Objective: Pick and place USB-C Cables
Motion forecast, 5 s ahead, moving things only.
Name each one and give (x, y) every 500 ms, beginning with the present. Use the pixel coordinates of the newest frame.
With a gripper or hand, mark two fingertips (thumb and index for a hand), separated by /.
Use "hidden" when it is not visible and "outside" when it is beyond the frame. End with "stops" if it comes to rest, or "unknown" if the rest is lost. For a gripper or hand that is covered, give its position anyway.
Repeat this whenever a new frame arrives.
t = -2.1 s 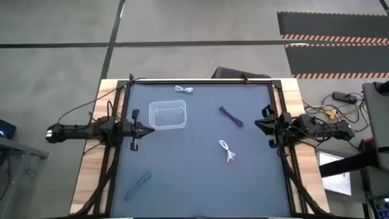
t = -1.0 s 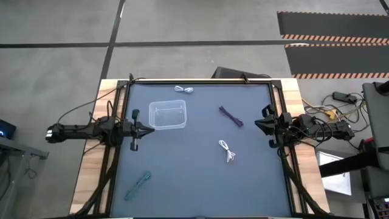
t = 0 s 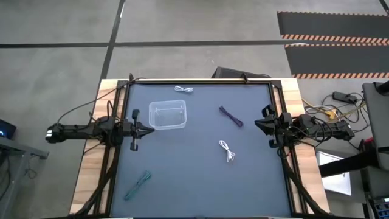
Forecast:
robot's left gripper: (155, 131)/(155, 131) (155, 131)/(155, 131) (155, 131)/(155, 131) (151, 127)/(151, 127) (134, 116)/(134, 116) (142, 97)/(142, 97) (160, 90)/(160, 90) (174, 82)/(174, 82) (183, 84)/(183, 84) (182, 87)/(182, 87) (185, 90)/(185, 90)
robot's right gripper: (255, 124)/(255, 124) (255, 124)/(255, 124) (255, 124)/(255, 124) (255, 124)/(255, 124) (255, 124)/(255, 124) (262, 112)/(262, 112) (272, 102)/(272, 102) (273, 101)/(273, 101) stops

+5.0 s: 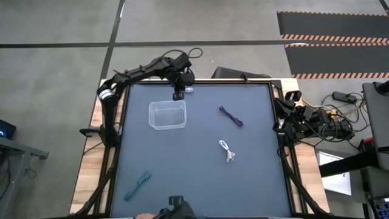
hand on the left: (159, 218)/(160, 214) (164, 212)/(168, 202) (164, 209)/(168, 199) (165, 207)/(169, 196) (165, 206)/(169, 195) (165, 206)/(170, 195) (165, 206)/(170, 195) (163, 207)/(168, 196) (159, 211)/(163, 201) stops

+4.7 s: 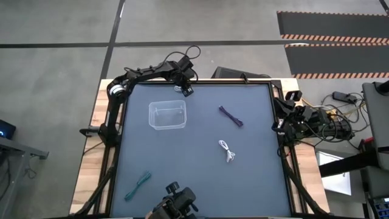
white coiled cable: (184, 89) (184, 89) (184, 89) (184, 89) (184, 89) hidden (191, 72) (193, 94) (189, 120) (181, 125) (176, 125)
robot's left gripper: (186, 84)/(188, 87) (186, 86)/(187, 90) (185, 88)/(185, 92) (186, 89)/(186, 93) (186, 90)/(186, 91) (186, 85)/(186, 86) (190, 73)/(190, 74) (194, 95)/(194, 96) (188, 124)/(188, 125) (175, 134)/(175, 135) (171, 128)/(171, 129)

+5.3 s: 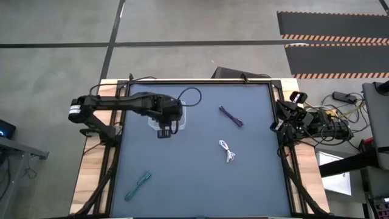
robot's left gripper: (170, 120)/(170, 121) (169, 114)/(169, 115) (171, 113)/(170, 113) (173, 115)/(172, 116) stops

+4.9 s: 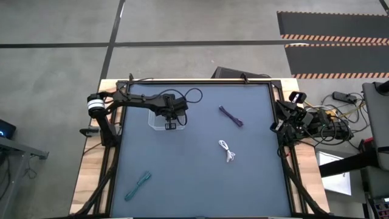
robot's left gripper: (174, 113)/(174, 114) (174, 111)/(174, 115) (174, 109)/(175, 115) (173, 97)/(174, 103) (181, 95)/(183, 102) stops
robot's right gripper: (277, 101)/(277, 101) (277, 101)/(277, 101) (277, 101)/(277, 101) (277, 101)/(277, 101) (266, 104)/(266, 104) (254, 101)/(254, 100) (244, 100)/(244, 100) (238, 105)/(238, 105) (233, 110)/(233, 110) (225, 108)/(225, 108) (214, 115)/(214, 114)

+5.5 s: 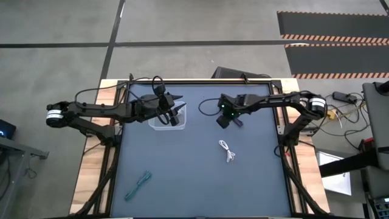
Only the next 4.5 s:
purple coiled cable: (231, 116) (231, 116) (231, 116) (230, 116) (227, 113) (224, 111) (220, 105) (218, 103) (213, 107) (208, 109)
robot's left gripper: (183, 96)/(186, 102) (183, 96)/(186, 102) (183, 96)/(186, 102) (183, 96)/(186, 102) (183, 96)/(186, 102) (183, 96)/(186, 102) (183, 96)/(186, 102) (190, 104)/(191, 111) (198, 105)/(200, 112) (205, 106)/(206, 112)
robot's right gripper: (220, 116)/(221, 116) (219, 115)/(223, 111) (218, 115)/(222, 111) (219, 114)/(220, 113) (219, 113)/(219, 113) (215, 109)/(215, 109) (214, 100)/(214, 100) (217, 98)/(217, 98) (214, 103)/(214, 103) (208, 105)/(208, 105)

